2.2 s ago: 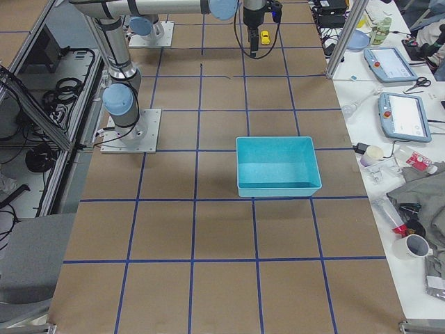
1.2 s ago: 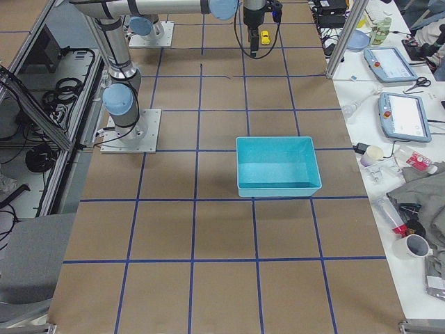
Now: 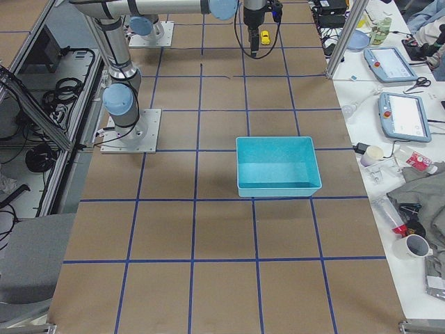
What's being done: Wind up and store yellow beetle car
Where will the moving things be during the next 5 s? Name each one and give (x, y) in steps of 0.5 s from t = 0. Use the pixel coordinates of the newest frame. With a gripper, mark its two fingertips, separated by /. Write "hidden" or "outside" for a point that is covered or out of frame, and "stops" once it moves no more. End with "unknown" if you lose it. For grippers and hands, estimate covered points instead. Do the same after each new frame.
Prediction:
robot's left gripper: outside outside outside/(243, 2) outside/(252, 5) (249, 3)/(261, 8) (251, 15)/(266, 17) (254, 27)/(269, 28) (258, 33)/(272, 33) (259, 34)/(273, 34) stops

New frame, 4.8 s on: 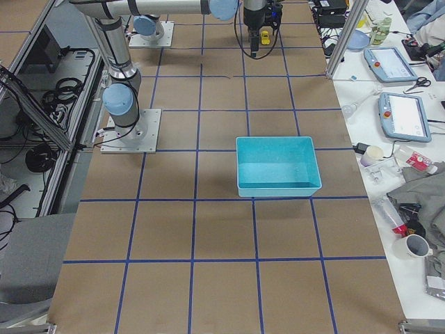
yellow beetle toy car: (265, 38) (267, 37) (267, 39) (266, 44) (265, 48) (265, 46) (265, 43) (264, 39) (262, 35) (261, 30) (260, 25)
robot's left gripper: (260, 35)/(273, 35) (265, 36)/(272, 36) (266, 39)/(272, 39) (264, 47)/(271, 47) (262, 48)/(269, 48) (262, 45)/(269, 45) (262, 42)/(268, 42) (261, 38)/(268, 38) (260, 33)/(267, 33) (258, 29)/(265, 29) (257, 23)/(263, 23)

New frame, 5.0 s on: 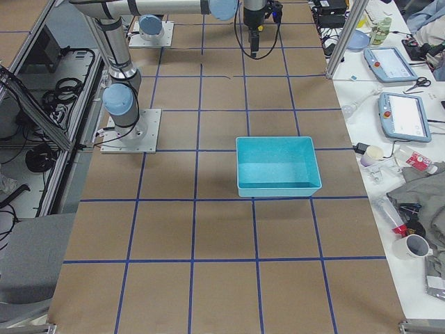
yellow beetle toy car: (260, 25) (260, 23) (260, 23) (260, 23) (260, 23) (261, 25) (264, 34) (266, 42) stops
robot's left gripper: (257, 23)/(263, 24) (258, 18)/(267, 18) (257, 16)/(270, 16) (255, 19)/(268, 19) (255, 21)/(266, 22) (259, 22)/(266, 22) (263, 34)/(269, 33) (262, 44)/(269, 44) (261, 46)/(268, 46) (261, 45)/(268, 44) (262, 41)/(269, 41)

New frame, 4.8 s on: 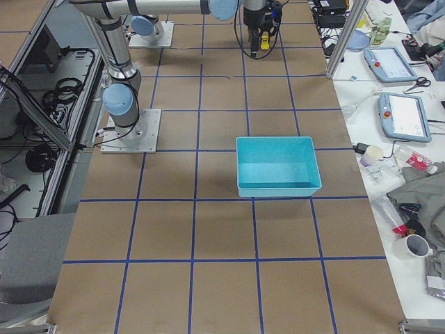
yellow beetle toy car: (265, 42) (264, 40) (263, 38) (263, 34) (262, 31) (261, 27) (261, 27) (264, 50) (268, 80) (275, 124) (276, 130)
robot's left gripper: (262, 42)/(269, 42) (262, 40)/(268, 40) (261, 38)/(268, 38) (260, 33)/(267, 34) (260, 30)/(266, 30) (259, 28)/(266, 28) (258, 26)/(267, 25) (259, 22)/(270, 22) (264, 7)/(276, 10) outside outside

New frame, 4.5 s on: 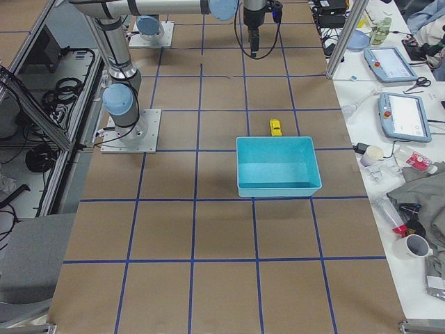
robot's right gripper: (252, 43)/(254, 57) (253, 42)/(254, 56) (256, 36)/(257, 51) (257, 53)/(265, 68) (270, 88)/(287, 96) (275, 115)/(294, 117) (270, 126)/(288, 126) (268, 132)/(286, 132) (270, 135)/(280, 135) (270, 128)/(278, 129) (268, 119)/(277, 121)

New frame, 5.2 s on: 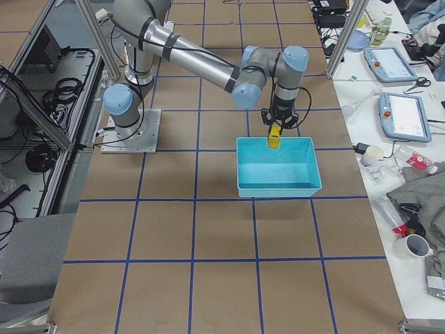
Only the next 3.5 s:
yellow beetle toy car: (274, 136) (274, 149) (275, 161) (275, 174) stops
robot's right gripper: (270, 134)/(279, 135) (272, 169)/(282, 171) (272, 171)/(281, 172) (268, 151)/(289, 155) (269, 101)/(288, 110) (264, 49)/(272, 62) (249, 33)/(252, 47) (249, 34)/(251, 48)

